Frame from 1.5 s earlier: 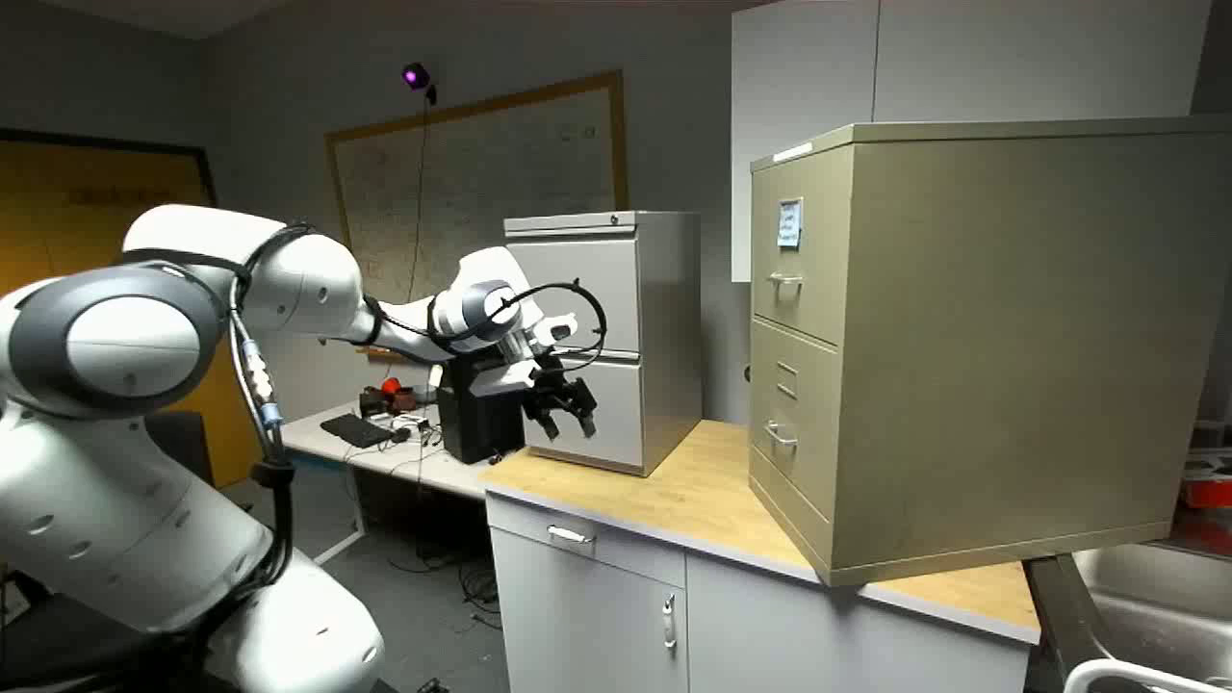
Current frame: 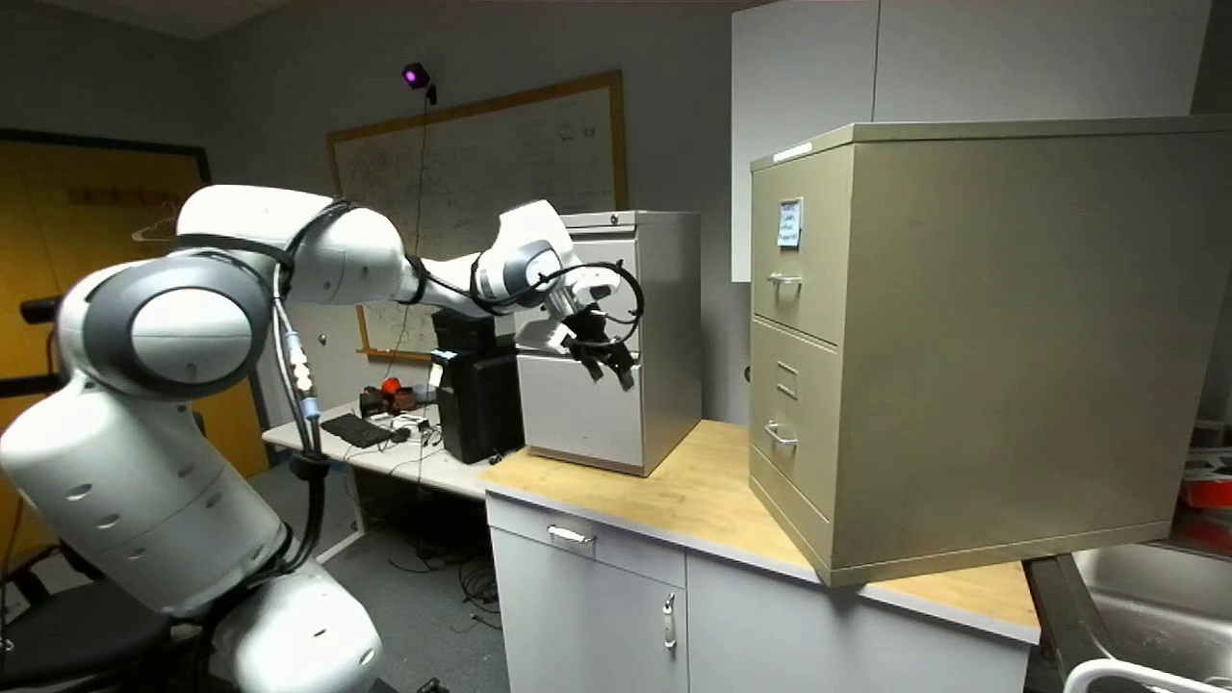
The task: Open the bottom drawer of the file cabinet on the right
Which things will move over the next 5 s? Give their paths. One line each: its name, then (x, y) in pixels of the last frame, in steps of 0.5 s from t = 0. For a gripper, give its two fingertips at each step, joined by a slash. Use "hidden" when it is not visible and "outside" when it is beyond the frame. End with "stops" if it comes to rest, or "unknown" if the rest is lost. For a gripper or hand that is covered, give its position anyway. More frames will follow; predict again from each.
gripper: (629, 387)/(600, 379) (674, 363)/(653, 344) (730, 394)/(720, 365) (761, 437)/(764, 404) (772, 475)/(781, 441) (766, 467)/(778, 433) (759, 441)/(769, 408) (769, 471)/(780, 439) (776, 462)/(781, 441) stops

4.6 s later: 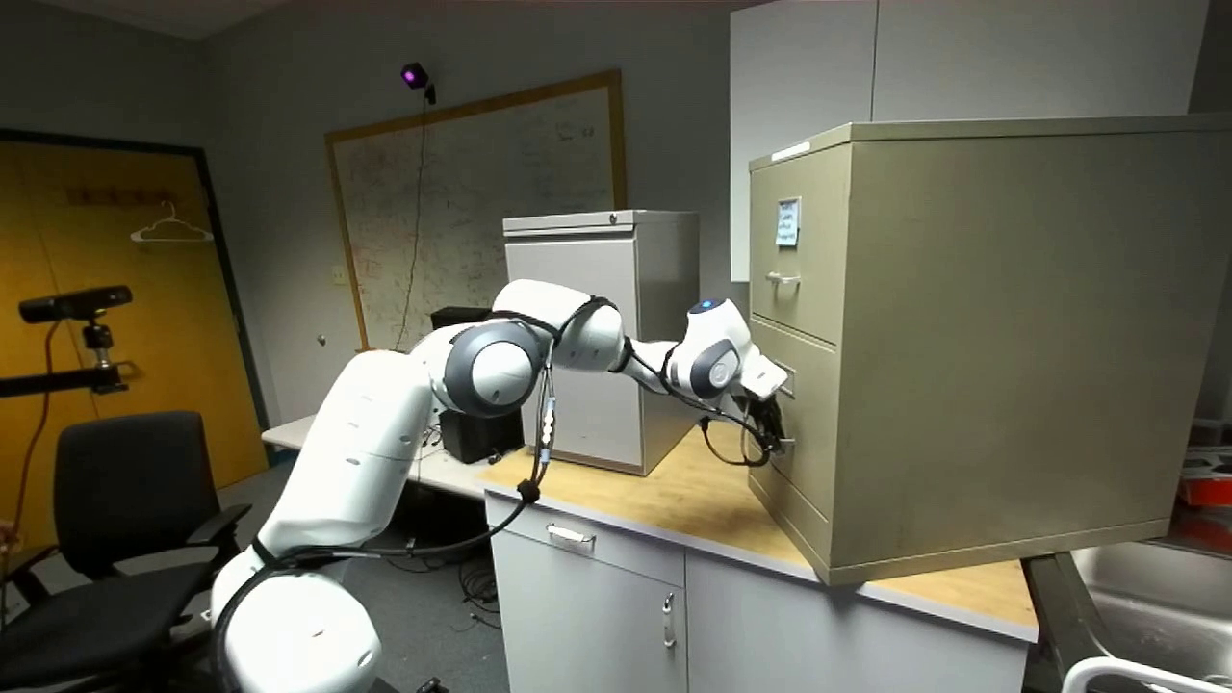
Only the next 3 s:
beige file cabinet drawer: (793, 418) (786, 420) (766, 427) (745, 431) (725, 434) (713, 436) (708, 437)
gripper: (780, 453)/(780, 441) (770, 456)/(768, 443) (740, 461)/(736, 449) (694, 467)/(690, 455) (636, 474)/(633, 462) (596, 478)/(595, 467) (593, 473)/(589, 456)

